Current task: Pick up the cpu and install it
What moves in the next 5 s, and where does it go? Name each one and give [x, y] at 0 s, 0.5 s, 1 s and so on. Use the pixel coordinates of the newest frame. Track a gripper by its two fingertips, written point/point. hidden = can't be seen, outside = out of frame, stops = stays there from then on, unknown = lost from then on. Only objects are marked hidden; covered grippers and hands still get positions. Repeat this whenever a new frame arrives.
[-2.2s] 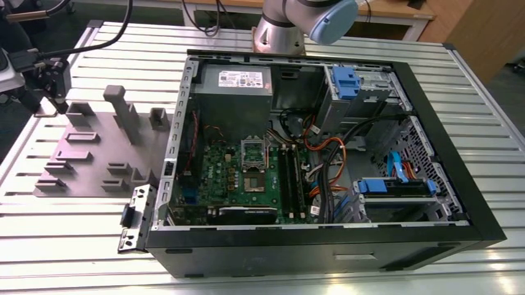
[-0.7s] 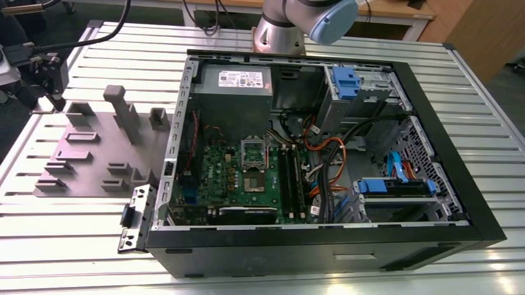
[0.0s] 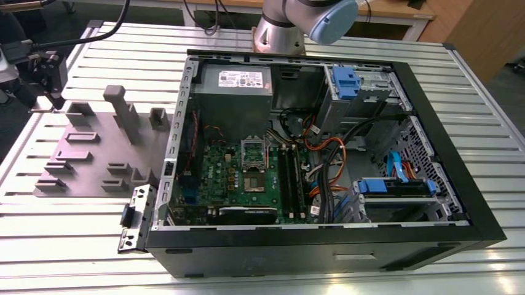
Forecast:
silver CPU chip: [43, 106] [43, 105] [43, 105] [42, 104] [40, 102] [38, 99] [37, 98] [36, 97] stops
gripper: [64, 111]/[40, 111] [63, 111]/[40, 111] [63, 111]/[40, 111] [63, 111]/[39, 111] [60, 107]/[36, 106] [59, 105]/[35, 105] [58, 104]/[33, 104] stops

